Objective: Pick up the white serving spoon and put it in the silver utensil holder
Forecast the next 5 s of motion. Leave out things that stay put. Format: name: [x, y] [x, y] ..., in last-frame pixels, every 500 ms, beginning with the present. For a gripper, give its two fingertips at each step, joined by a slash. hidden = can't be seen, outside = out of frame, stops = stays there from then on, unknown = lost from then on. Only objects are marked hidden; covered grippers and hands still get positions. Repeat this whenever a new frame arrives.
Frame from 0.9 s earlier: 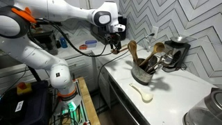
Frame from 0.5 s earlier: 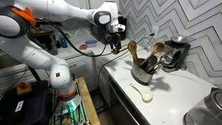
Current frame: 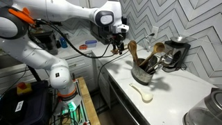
white serving spoon: [144, 94] [144, 94] [144, 94] [144, 94] [144, 94] [144, 94] [144, 94] [145, 93] [145, 92] [148, 85] [149, 72]
gripper: [121, 54]/[115, 50] [130, 63]/[122, 57] [138, 73]/[127, 66] [139, 73]/[128, 66] [146, 88]/[135, 78] [151, 100]/[140, 89] [153, 100]/[144, 90] [151, 100]/[148, 96] [152, 98]/[152, 97] [156, 93]/[156, 92] [158, 77]/[158, 77]

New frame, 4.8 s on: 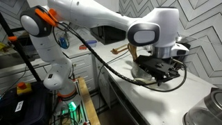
white serving spoon: [151, 80] [146, 61] [145, 54] [144, 48] [144, 43] [145, 45] [145, 49] [146, 60] [146, 63] stops
gripper: [159, 86]/[158, 85] [154, 61]/[154, 61] [147, 45]/[146, 45] [146, 43]/[145, 43] [149, 34]/[148, 35] [150, 36]/[150, 37] [150, 42]/[149, 42] [149, 43]/[147, 45] [152, 34]/[144, 42] [152, 31]/[139, 40] [145, 39]/[131, 43]

